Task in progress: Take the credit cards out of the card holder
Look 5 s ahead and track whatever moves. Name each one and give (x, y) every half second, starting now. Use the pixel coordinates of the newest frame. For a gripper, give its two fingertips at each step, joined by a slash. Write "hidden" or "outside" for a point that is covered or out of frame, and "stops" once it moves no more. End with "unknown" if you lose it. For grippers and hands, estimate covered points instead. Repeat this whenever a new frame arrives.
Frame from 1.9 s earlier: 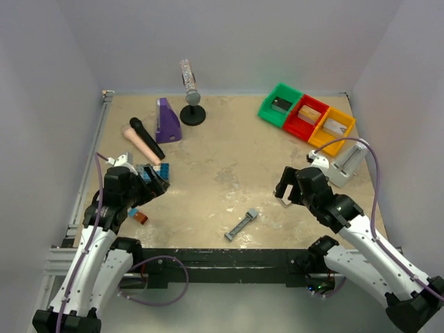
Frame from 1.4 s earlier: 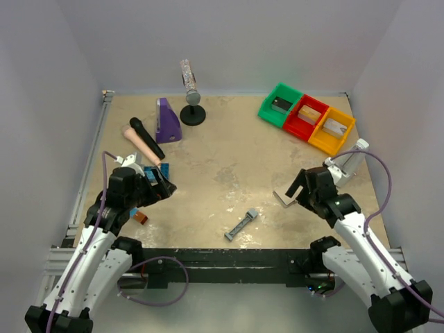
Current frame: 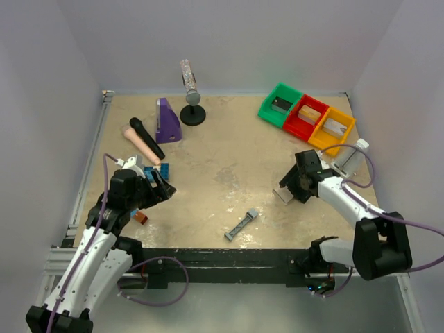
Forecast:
beige card holder: (289, 191) (289, 191) (289, 191) (289, 191) (289, 191) (289, 191) (289, 191) (289, 191) (289, 191) (289, 191) (267, 188)
robot's left gripper: (158, 197)/(175, 189) (161, 197)/(177, 190) (164, 196)/(179, 190) (178, 199)/(192, 194) (212, 191)/(227, 190) (253, 182)/(265, 180) (275, 182)/(285, 181) (274, 181)/(286, 183) (274, 187)/(282, 189) (277, 190)/(278, 190) (264, 194)/(265, 194)
robot's right gripper: (282, 186)/(293, 196) (284, 183)/(297, 192) (290, 184)/(300, 194) (283, 180)/(295, 190) (291, 171)/(306, 181) (289, 194)/(304, 201) (286, 200)/(300, 206) stops

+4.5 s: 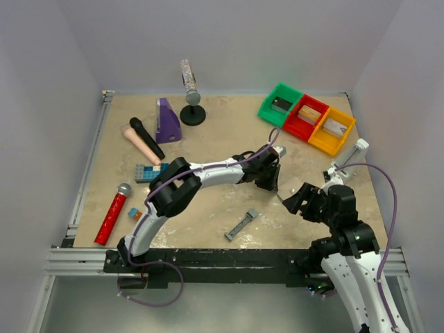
beige card holder: (289, 191) (265, 188) (242, 186) (231, 186) (230, 187) (230, 187) (232, 188) stops
robot's left gripper: (276, 190)/(278, 190) (262, 192)/(263, 192) (227, 185)/(227, 185) (211, 196)/(220, 193) (207, 182)/(212, 181) (211, 185)/(214, 184) (218, 192)/(222, 191) (212, 195)/(216, 194) (216, 192)/(220, 191) (219, 191)/(222, 190) (220, 190)/(223, 190)
robot's right gripper: (284, 201)/(299, 206) (284, 201)/(299, 206) (280, 201)/(294, 206) (272, 202)/(286, 206) (259, 193)/(273, 195) (250, 184)/(257, 185) (242, 187)/(249, 189) (241, 183)/(254, 185) (235, 182)/(247, 184) (236, 178)/(246, 180) (234, 179)/(242, 181)

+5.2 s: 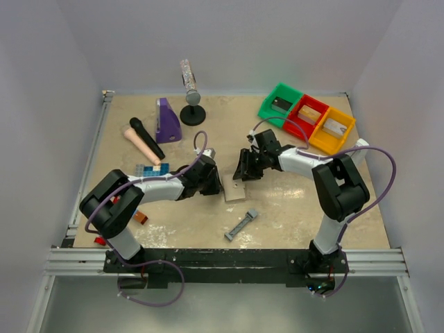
beige card holder: (234, 188) (234, 188) (237, 187) (242, 185) (239, 189) (235, 196) (233, 199) (230, 199) (228, 199) (226, 200) (226, 201)
robot's left gripper: (220, 190)/(224, 189) (220, 190)/(224, 189) (216, 192)/(219, 191) (196, 188)/(204, 186) (197, 188)/(207, 190) (207, 186)/(211, 196) (218, 192)/(220, 200) (221, 193)/(221, 200) (221, 194)/(220, 199) stops
robot's right gripper: (233, 178)/(240, 179) (237, 178)/(237, 178) (241, 182)/(241, 182) (245, 174)/(245, 174) (241, 180)/(241, 180) (237, 186)/(237, 186) (234, 189)/(234, 189) stops

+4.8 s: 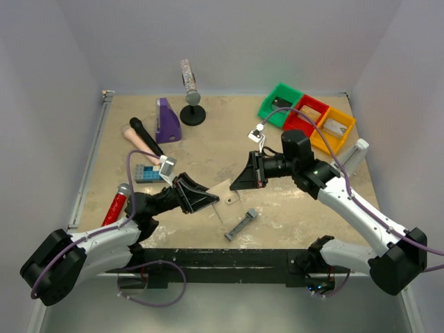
beige card holder: (225, 201) (226, 201) (225, 186) (217, 191) (215, 192) (218, 194) stops
robot's left gripper: (219, 194)/(219, 197) (220, 195)/(219, 196) (218, 181)/(219, 182) (212, 184)/(215, 184) (208, 185)/(210, 184) stops
robot's right gripper: (230, 188)/(230, 188) (231, 189)/(233, 188) (237, 189)/(249, 181) (232, 194)/(249, 183) (222, 190)/(242, 181) (215, 192)/(232, 184) (216, 191)/(229, 185) (218, 191)/(223, 188) (220, 189)/(220, 189) (221, 188)/(221, 188) (234, 185)/(237, 184)

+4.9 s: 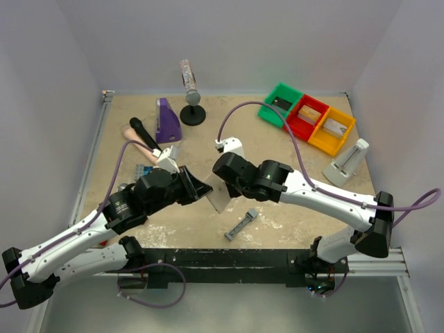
beige card holder: (220, 192) (218, 190) (225, 197) (229, 207) (228, 214) (228, 216) (227, 218) (226, 219) (227, 218) (229, 218) (230, 215)
robot's left gripper: (209, 188)/(212, 187) (208, 190)/(211, 190) (221, 195)/(221, 196) (221, 200)/(220, 202) (221, 206)/(219, 208) (220, 208)/(219, 210) (220, 209)/(218, 211) (219, 210)/(217, 212) (219, 209)/(218, 212) (220, 206)/(219, 208) (206, 184)/(212, 193)
robot's right gripper: (233, 183)/(233, 183) (237, 191)/(251, 182) (223, 217)/(229, 207) (238, 208)/(243, 200) (237, 212)/(242, 203) (238, 207)/(242, 199) (236, 205)/(239, 199) (238, 200)/(240, 194) (233, 205)/(236, 199) (227, 207)/(228, 207) (234, 200)/(234, 200)

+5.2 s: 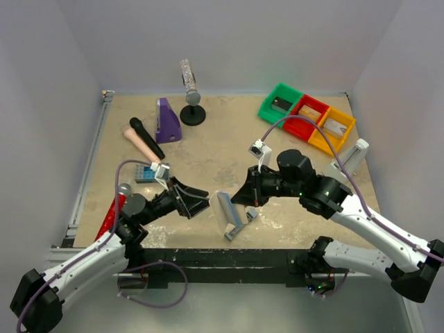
beige card holder: (228, 212) (225, 210) (224, 209) (224, 208) (224, 207) (223, 207) (224, 207) (224, 207) (225, 203) (222, 198) (219, 198)
robot's left gripper: (208, 193)/(213, 200) (214, 196)/(216, 205) (216, 200)/(219, 209) (214, 202)/(215, 208) (215, 204)/(216, 209) (216, 205)/(217, 211) (214, 205)/(215, 211) (214, 206)/(214, 207) (216, 199)/(217, 199) (207, 195)/(207, 195) (211, 194)/(212, 194)
robot's right gripper: (232, 199)/(232, 199) (231, 199)/(231, 199) (231, 199)/(231, 199) (231, 197)/(231, 197) (231, 197)/(231, 197) (233, 197)/(233, 197) (233, 197)/(233, 197) (234, 197)/(234, 197) (230, 198)/(241, 194) (235, 194)/(250, 188) (235, 195)/(235, 195)

